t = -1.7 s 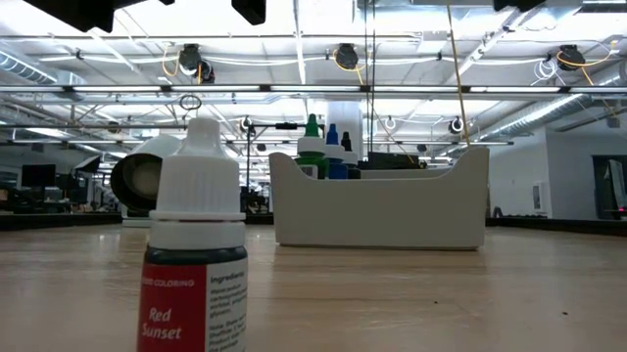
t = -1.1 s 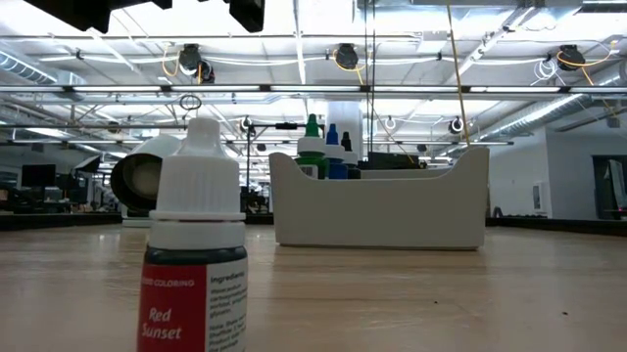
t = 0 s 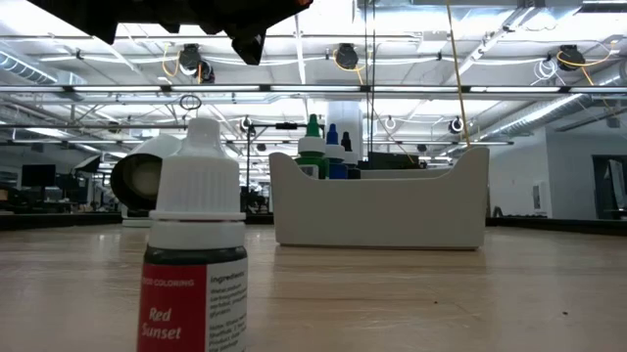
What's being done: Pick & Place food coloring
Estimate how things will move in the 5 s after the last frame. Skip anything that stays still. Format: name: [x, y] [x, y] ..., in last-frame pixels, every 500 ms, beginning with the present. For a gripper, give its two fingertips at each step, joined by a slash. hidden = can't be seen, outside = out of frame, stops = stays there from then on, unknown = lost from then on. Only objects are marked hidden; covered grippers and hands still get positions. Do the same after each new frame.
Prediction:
orange food coloring bottle: [303, 0] [307, 2] [310, 4] [310, 3] [311, 3] [312, 3] [308, 5] [310, 6] [308, 7] [312, 10] [317, 13]
robot's left gripper: outside [311, 6]/outside [311, 7]/outside [310, 6]/outside [309, 6]/outside [310, 12]/[306, 2] [309, 11]/[306, 2] [308, 17]/[305, 8] [309, 16]/[305, 7] [308, 17]/[305, 8] [311, 28]/outside
robot's right gripper: outside outside [329, 25]/[319, 5] [325, 24]/[321, 17] [327, 17]/[323, 11] [333, 20]/outside [325, 20]/[320, 12] [325, 16]/[316, 1] [323, 22]/[317, 12] [323, 22]/[319, 15] [333, 26]/[328, 19]

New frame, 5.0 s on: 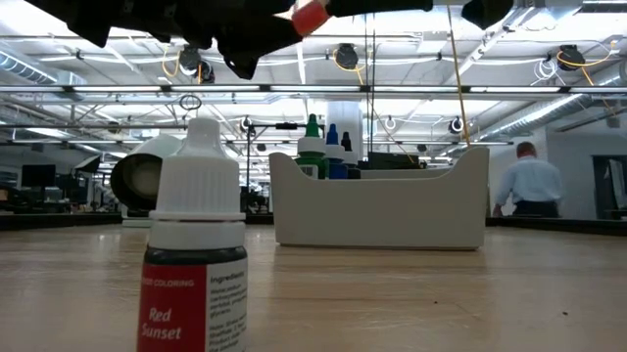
orange food coloring bottle: [317, 13] [382, 84] [422, 126] [423, 146] [417, 167] [419, 173] [428, 177] [430, 180] hidden hidden hidden
robot's left gripper: [311, 28]/outside [244, 106]/[195, 75] [230, 83]/[174, 51] [229, 89]/[176, 60] [228, 93]/[175, 64] [225, 101]/[171, 74] [225, 100]/[171, 73] [229, 98]/[179, 70] stops
robot's right gripper: [333, 26]/[328, 19] [406, 94]/[400, 89] [419, 114]/[415, 113] [427, 137]/[424, 137] [421, 156]/[420, 156] [423, 170]/[422, 170] [442, 166]/[441, 166] [435, 166]/[434, 165] [432, 172]/[431, 171] stops

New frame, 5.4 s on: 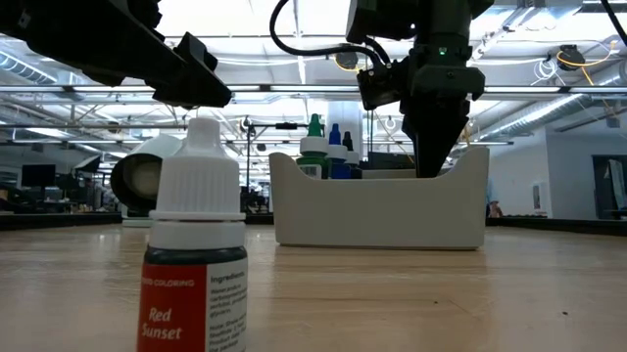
robot's left gripper: [234, 96]/[187, 70] [234, 96]/[187, 71] [233, 96]/[187, 71] [234, 96]/[186, 72] [235, 94]/[186, 73] [236, 93]/[187, 72] [237, 91]/[188, 69] [235, 94]/[188, 69] [240, 91]/[198, 66] [240, 92]/[199, 66] [208, 55]/[137, 5]
robot's right gripper: [428, 175]/[428, 175] [429, 173]/[428, 172] [440, 167]/[438, 166] [445, 155]/[441, 156] [449, 182]/[445, 181] [442, 181]/[434, 179] [422, 144]/[414, 141] outside [500, 17]/[500, 17] [519, 40]/[519, 40] [529, 45]/[529, 45]

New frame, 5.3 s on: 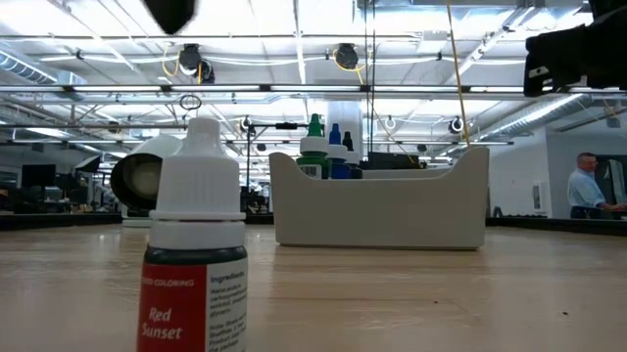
robot's left gripper: [192, 30]/outside [274, 120]/[101, 82] [262, 194]/[73, 193] [287, 219]/[93, 236] [279, 260]/[86, 303] [239, 267]/[116, 291] [230, 265]/[143, 281] [276, 224]/[204, 232] [289, 191]/[219, 193] [282, 190]/[204, 188] [291, 192]/[220, 188]

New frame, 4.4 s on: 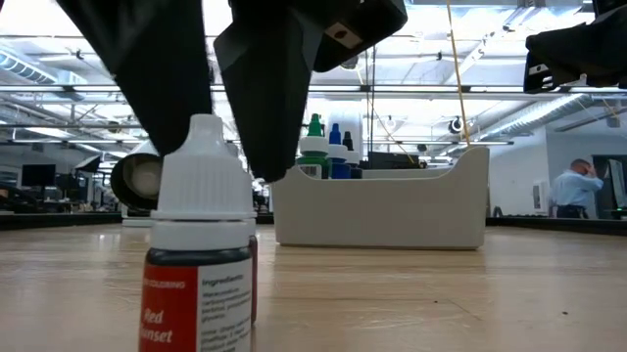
Red Sunset food coloring bottle: [199, 247] [198, 247] [198, 247] [173, 243] [199, 247] stops
dark red food coloring bottle: [222, 241] [222, 241] [222, 241] [222, 241] [237, 239] [235, 238] [255, 196] [369, 39] [366, 76] [382, 84] [403, 113]
robot's left gripper: [284, 190]/[209, 190] [295, 191]/[226, 189] [297, 191]/[223, 185] [312, 195]/[174, 183] [312, 238]/[225, 245] [280, 261]/[201, 270] [259, 264]/[210, 271] [390, 47]/[378, 42] [378, 95]/[368, 95] [392, 94]/[380, 97] [414, 124]/[401, 128]
robot's right gripper: [529, 47]/[529, 47] [529, 47]/[529, 47] [529, 47]/[529, 47] [529, 47]/[529, 47] [529, 47]/[529, 47] [529, 48]/[529, 48] [529, 48]/[529, 48] [529, 47]/[529, 47] [529, 49]/[529, 49] [529, 62]/[529, 62] [529, 62]/[529, 62]

